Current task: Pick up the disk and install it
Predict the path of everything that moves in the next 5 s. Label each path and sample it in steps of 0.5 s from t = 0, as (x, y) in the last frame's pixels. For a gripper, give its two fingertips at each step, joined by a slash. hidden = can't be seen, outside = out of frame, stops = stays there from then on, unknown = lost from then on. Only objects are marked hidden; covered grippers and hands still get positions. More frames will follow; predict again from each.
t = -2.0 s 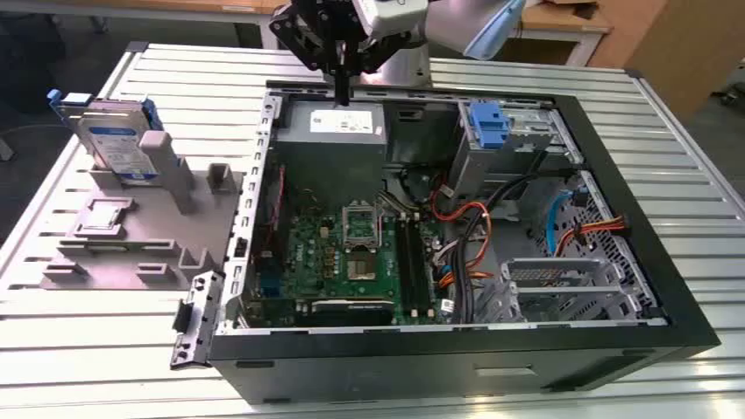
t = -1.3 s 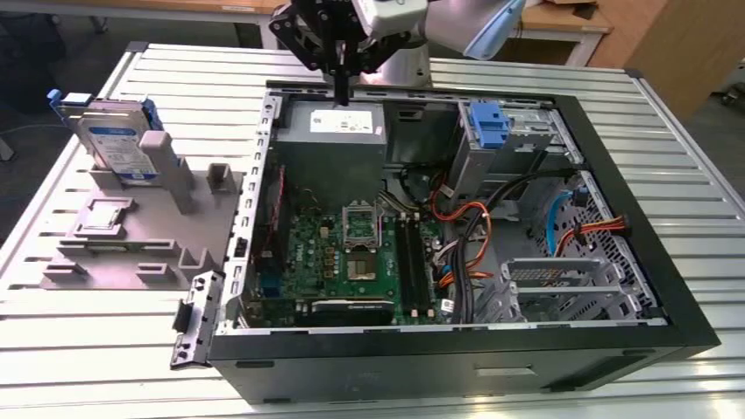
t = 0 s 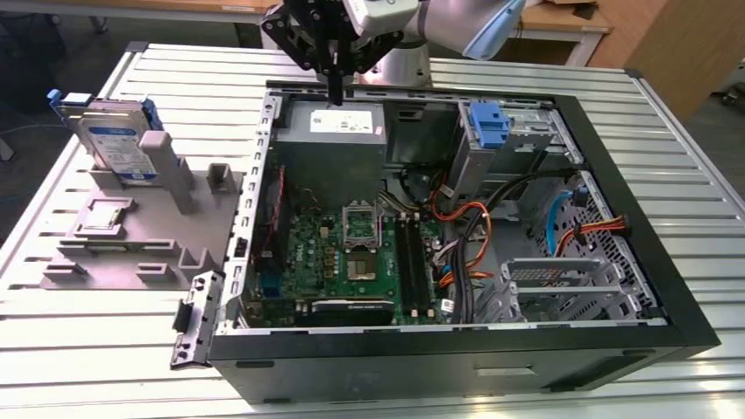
gripper: (338, 103)/(338, 103) (336, 103)/(336, 103) (333, 103)/(333, 103) (332, 103)/(332, 103) (331, 103)/(331, 103) (330, 103)/(330, 103) (329, 103)/(329, 103) (328, 103)/(328, 103) stops

